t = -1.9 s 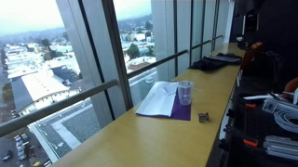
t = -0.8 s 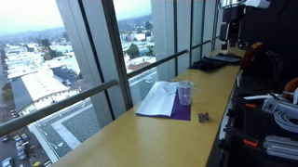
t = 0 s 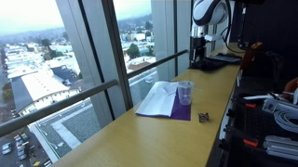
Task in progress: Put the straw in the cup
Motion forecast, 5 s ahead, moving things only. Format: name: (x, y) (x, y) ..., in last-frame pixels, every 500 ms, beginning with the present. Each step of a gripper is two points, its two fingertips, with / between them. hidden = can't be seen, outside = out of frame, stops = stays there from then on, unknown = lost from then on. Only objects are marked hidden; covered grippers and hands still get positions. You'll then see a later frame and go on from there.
clear plastic straw: (190, 88) (190, 88) (190, 88) (190, 88) (190, 88) (190, 88) (191, 87) (191, 86) (195, 77) (202, 66) (207, 61)
gripper: (200, 64)/(194, 67) (198, 66)/(192, 69) (197, 72)/(191, 75) (195, 79)/(189, 83) (193, 83)/(187, 87) (191, 86)/(187, 88) (187, 87)/(187, 87) (188, 87)/(188, 87) (193, 78)/(193, 78) (205, 61)/(205, 61) (208, 62)/(208, 62)

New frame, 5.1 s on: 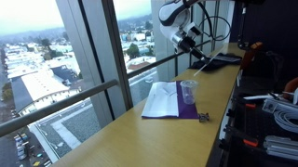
clear plastic straw: (208, 62) (208, 65) (206, 66) (204, 67) (202, 67) (202, 68) (203, 69) stops
gripper: (209, 63)/(209, 63) (208, 66)/(208, 66) (205, 68)/(205, 68) (201, 70)/(201, 70) (200, 72)/(200, 72) (200, 70)/(200, 70) (202, 70)/(202, 70) (204, 72)/(204, 72) stops

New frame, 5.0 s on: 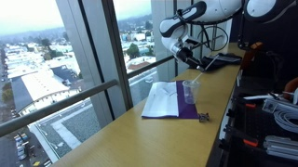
clear plastic straw: (204, 70) (204, 71) (201, 77) stops
gripper: (205, 71)/(205, 71) (205, 72)/(205, 72) (205, 73)/(202, 73) (205, 71)/(197, 70) (202, 71)/(194, 69) (199, 71)/(192, 69) (189, 68)/(188, 67) (174, 75)/(176, 75) (166, 78)/(169, 80) (167, 78)/(171, 81) (165, 81)/(170, 83)

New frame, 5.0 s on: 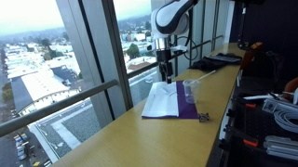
gripper: (165, 81)/(170, 83) (169, 79)/(178, 81) (177, 73)/(189, 75) (182, 74)/(196, 75) (197, 66)/(213, 67) (205, 64)/(222, 65) (203, 69)/(220, 72) (190, 75)/(205, 79) (181, 78)/(195, 82) (199, 70)/(215, 73) (196, 67)/(211, 71)

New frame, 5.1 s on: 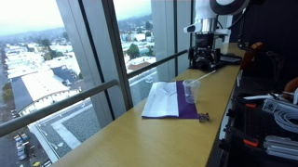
gripper: (194, 68)/(210, 72) (192, 73)/(207, 76) (192, 73)/(207, 77) (196, 71)/(211, 74) (203, 67)/(219, 70) (205, 66)/(221, 69) (204, 68)/(221, 71) (202, 69)/(218, 72) (197, 68)/(212, 72) (191, 63)/(205, 66) (193, 64)/(208, 68)

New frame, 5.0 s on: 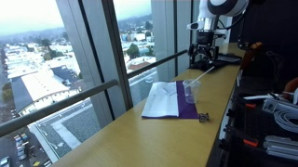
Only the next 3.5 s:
clear plastic straw: (199, 77) (199, 77) (199, 77) (199, 77) (199, 77) (197, 77) (192, 85) (192, 85)
gripper: (193, 64)/(208, 68) (202, 65)/(218, 69) (202, 62)/(218, 65) (203, 62)/(218, 65) (201, 65)/(215, 68) (196, 64)/(210, 68) (188, 65)/(201, 69) (187, 66)/(200, 70)

